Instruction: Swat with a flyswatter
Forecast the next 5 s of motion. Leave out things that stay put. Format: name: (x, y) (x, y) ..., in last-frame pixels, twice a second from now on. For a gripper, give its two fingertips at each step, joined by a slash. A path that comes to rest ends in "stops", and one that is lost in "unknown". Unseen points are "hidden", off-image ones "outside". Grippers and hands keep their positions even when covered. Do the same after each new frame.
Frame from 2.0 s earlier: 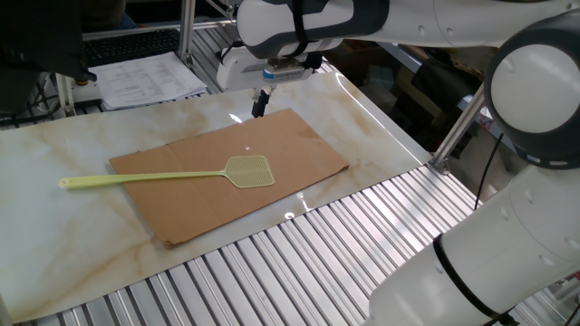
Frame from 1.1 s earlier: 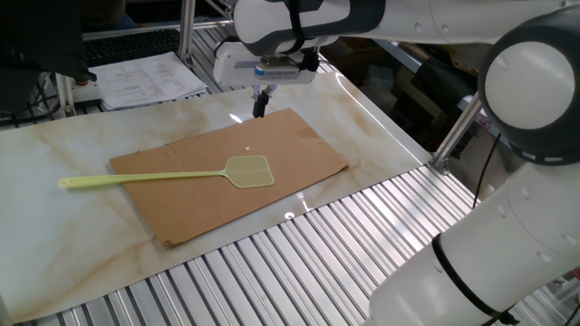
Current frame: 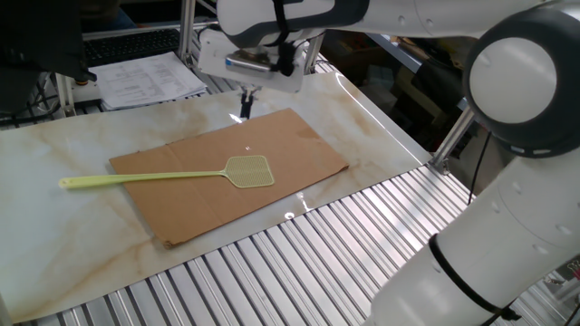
gripper: (245, 117)/(245, 117) (238, 117)/(238, 117) (225, 116)/(225, 116) (216, 114)/(216, 114) (213, 113)/(213, 113) (211, 113)/(211, 113) (211, 113)/(211, 113) (207, 115)/(207, 115) (200, 119)/(200, 119) (190, 123)/(190, 123) (176, 128)/(176, 128)

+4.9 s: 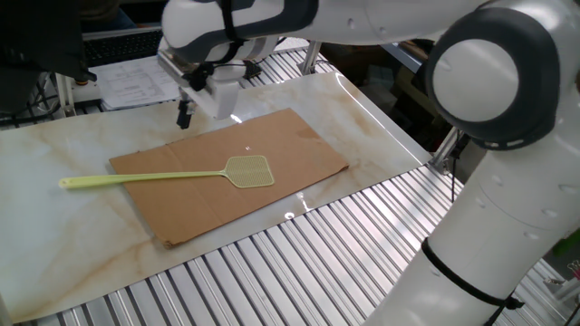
gripper: (181, 126)/(181, 126) (166, 132)/(166, 132) (151, 140)/(151, 140) (134, 151)/(134, 151) (130, 156)/(130, 156) (123, 163)/(123, 163) (122, 166)/(122, 166) (120, 169)/(120, 169) stops

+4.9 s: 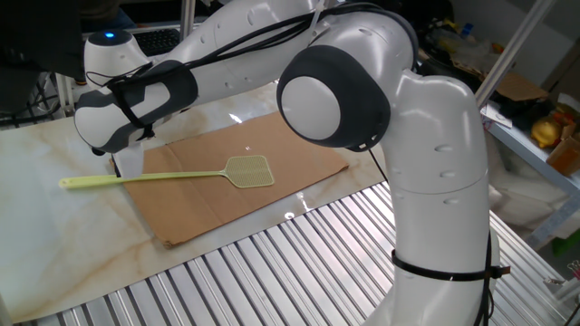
gripper: (121, 173)/(121, 173) (121, 173)/(121, 173) (121, 173)/(121, 173) (121, 173)/(121, 173) (121, 173)/(121, 173) (126, 186)/(115, 161) (121, 187)/(112, 160) (121, 187)/(112, 161) (119, 189)/(110, 162) (118, 191)/(109, 165) (117, 193)/(108, 167)

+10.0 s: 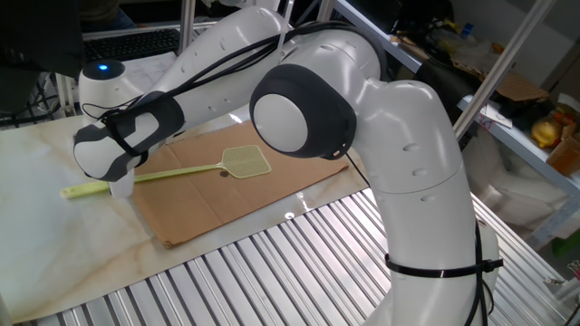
yellow-green flyswatter: (168, 173) (169, 173) (175, 164) (179, 160) (181, 160) (181, 159) (181, 160) (180, 160) (177, 158) (167, 162) (154, 172)
gripper: (118, 199)/(108, 172) (116, 190)/(115, 185) (121, 182)/(119, 177) (125, 180)/(123, 175) (128, 178)/(126, 173) (128, 179)/(126, 174) (128, 179)/(126, 174) (128, 180)/(125, 175) (129, 178)/(126, 174) (115, 183)/(112, 179) (96, 193)/(94, 188)

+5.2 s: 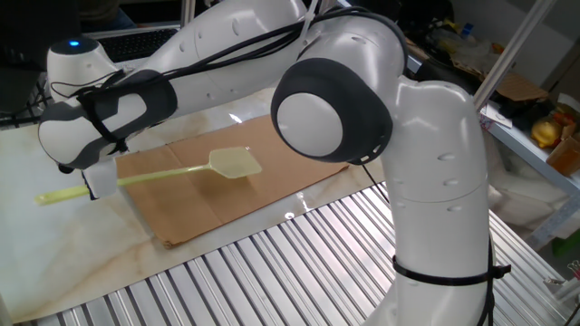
yellow-green flyswatter: (150, 176) (145, 184) (141, 188) (142, 186) (150, 176) (154, 173) (159, 170) (166, 165) (173, 161) (173, 158) (173, 154)
gripper: (94, 195)/(92, 190) (86, 201)/(84, 196) (82, 203)/(80, 198) (85, 202)/(83, 197) (94, 197)/(92, 192) (99, 196)/(96, 192) (107, 191)/(104, 187) (117, 187)/(113, 183) (121, 186)/(118, 181) (131, 182)/(127, 179) (140, 180)/(135, 177)

